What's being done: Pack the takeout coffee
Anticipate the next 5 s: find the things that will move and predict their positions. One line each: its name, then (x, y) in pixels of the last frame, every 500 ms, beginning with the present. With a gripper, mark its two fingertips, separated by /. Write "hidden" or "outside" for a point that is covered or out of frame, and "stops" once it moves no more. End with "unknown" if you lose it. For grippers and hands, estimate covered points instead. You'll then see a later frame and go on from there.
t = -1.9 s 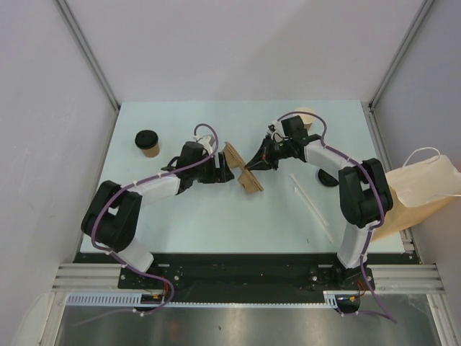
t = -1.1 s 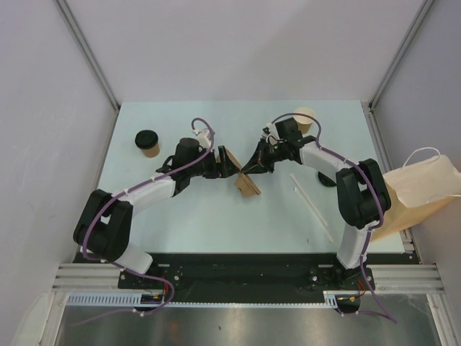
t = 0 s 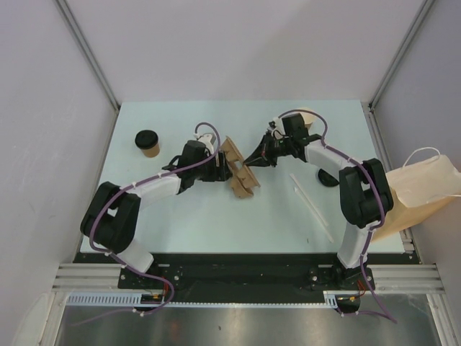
brown pulp cup carrier: (236, 173) (235, 174) (235, 174) (235, 174) (235, 174) (235, 174) (231, 176) (224, 179) (224, 179) (224, 179) (220, 182)
brown pulp cup carrier: (241, 164) (254, 149) (286, 128) (306, 142) (311, 147) stops
robot's left gripper: (216, 174)/(232, 174) (211, 172)/(227, 172) (204, 166)/(220, 167) (203, 165)/(219, 167) (203, 165)/(219, 168) (203, 160)/(219, 164) (181, 158)/(198, 158) (179, 170)/(194, 167) (195, 184)/(208, 181) (201, 174)/(211, 170) (209, 174)/(209, 174)
robot's right gripper: (245, 164)/(245, 164) (259, 152)/(259, 152) (291, 135)/(291, 135) (314, 149)/(314, 149) (313, 153)/(314, 151) (300, 157)/(308, 150) (241, 182)/(244, 176) (223, 191)/(226, 185) (251, 164)/(257, 159) (262, 163)/(268, 159) (266, 165)/(272, 162)

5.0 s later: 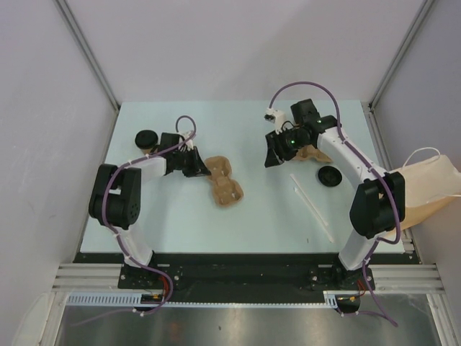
brown pulp cup carrier: (223, 181) (183, 188) (150, 193) stops
brown paper bag with handles: (411, 196) (411, 196) (411, 196) (411, 196) (411, 196) (411, 196) (411, 196) (414, 176) (362, 155) (306, 155) (279, 163)
robot's left gripper: (210, 174)/(210, 174) (165, 185)/(165, 185) (135, 187)/(136, 186) (115, 184)/(134, 177) (120, 175)/(144, 181) (131, 173)/(154, 183) (135, 174)/(158, 185) (139, 169)/(161, 180) (138, 166)/(160, 174) (136, 177)/(159, 180) (133, 183)/(155, 184)
robot's right gripper: (266, 165)/(272, 162) (270, 165)/(277, 160) (282, 165)/(298, 151) (313, 147)/(335, 131) (364, 174)/(398, 159) (374, 209)/(405, 195) (377, 206)/(399, 194) (394, 194)/(394, 194) (356, 144)/(356, 144) (271, 175)/(271, 175) (246, 189)/(246, 189)

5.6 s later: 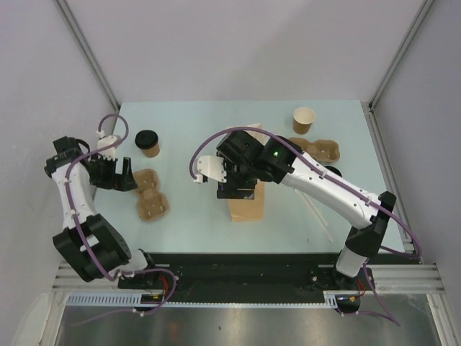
brown paper bag with handles: (245, 173) (245, 173) (245, 173) (245, 173) (245, 173) (245, 173) (245, 173) (242, 173) (221, 174) (229, 174) (231, 176)
robot's left gripper: (116, 183)/(136, 186) (115, 169)/(131, 174) (127, 169)/(138, 176) (133, 148)/(149, 158) (208, 96)/(223, 115) (229, 117)/(239, 129) (228, 125)/(235, 135) (229, 135)/(230, 136) (202, 138)/(202, 138) (219, 132)/(219, 132) (224, 134)/(224, 134)
robot's right gripper: (238, 193)/(238, 170) (238, 169)/(243, 138) (262, 142)/(273, 115) (268, 138)/(282, 115) (287, 135)/(299, 123) (279, 138)/(288, 130) (276, 140)/(282, 135) (277, 140)/(277, 140) (281, 145)/(281, 145) (275, 139)/(285, 133) (271, 148)/(281, 147)

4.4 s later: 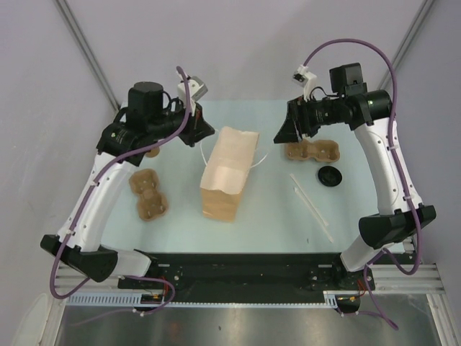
brown paper bag with handles: (228, 174) (231, 176) (234, 176) (243, 175) (252, 175) (257, 175) (261, 173) stops
robot's left gripper: (215, 131)/(215, 131) (224, 134)/(224, 134) (223, 134)/(223, 134) (202, 148)/(202, 148) (211, 162)/(211, 162) (230, 169)/(230, 169) (229, 164)/(230, 164) (221, 145)/(232, 150) (186, 118)/(199, 127) (139, 143)/(156, 151) (125, 160)/(143, 167)
robot's right gripper: (275, 140)/(285, 134) (271, 145)/(281, 142) (276, 158)/(276, 158) (284, 152)/(284, 152) (288, 173)/(288, 173) (287, 177)/(287, 177) (290, 165)/(291, 165) (286, 148)/(300, 143) (288, 128)/(304, 115) (267, 137)/(274, 116) (263, 138)/(267, 122)

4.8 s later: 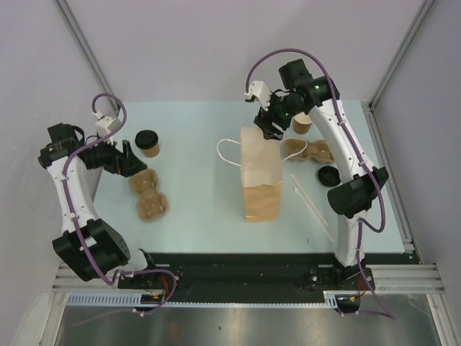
brown pulp cup carrier: (149, 194) (149, 194) (149, 194) (149, 194) (149, 194) (152, 193) (152, 162) (159, 95) (204, 96) (228, 129) (248, 165)
brown paper bag with handles: (261, 174) (262, 174) (263, 174) (263, 174) (263, 174) (262, 176) (258, 177) (251, 181) stops
robot's left gripper: (130, 159)/(146, 166) (128, 166)/(141, 173) (128, 165)/(137, 173) (135, 163)/(141, 172) (138, 167)/(143, 175) (140, 173)/(141, 175) (139, 154)/(139, 154) (125, 90)/(125, 90) (160, 87)/(160, 87) (202, 133)/(202, 133) (227, 155)/(227, 155)
robot's right gripper: (265, 138)/(270, 121) (261, 134)/(262, 127) (261, 129)/(261, 129) (261, 129)/(261, 129) (261, 127)/(261, 127) (262, 132)/(262, 132) (264, 133)/(264, 133) (264, 139)/(264, 139) (259, 143)/(259, 143) (258, 142)/(258, 142) (255, 143)/(255, 143)

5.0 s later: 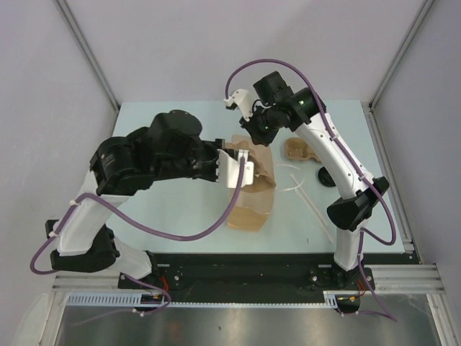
brown pulp cup carrier: (249, 167) (239, 160) (237, 156) (239, 155) (235, 152) (237, 157) (242, 170) (243, 176) (235, 191) (238, 189) (242, 185)
brown paper bag with handles: (250, 184) (247, 183) (243, 182) (242, 181) (241, 179) (241, 179) (243, 179) (242, 180) (236, 183) (238, 182) (241, 183)
robot's left gripper: (229, 155)/(229, 155) (230, 146)/(230, 146) (217, 148)/(217, 148) (232, 157)/(232, 157) (216, 144)/(216, 144) (229, 157)/(229, 157) (237, 165)/(237, 165) (235, 168)/(235, 168) (239, 173)/(239, 173) (241, 165)/(241, 165) (246, 165)/(246, 165)
robot's right gripper: (254, 143)/(254, 143) (254, 144)/(254, 144) (253, 142)/(253, 142) (251, 143)/(251, 143) (254, 140)/(254, 140) (252, 139)/(252, 139) (253, 139)/(253, 139) (246, 143)/(246, 143) (243, 147)/(243, 147) stops

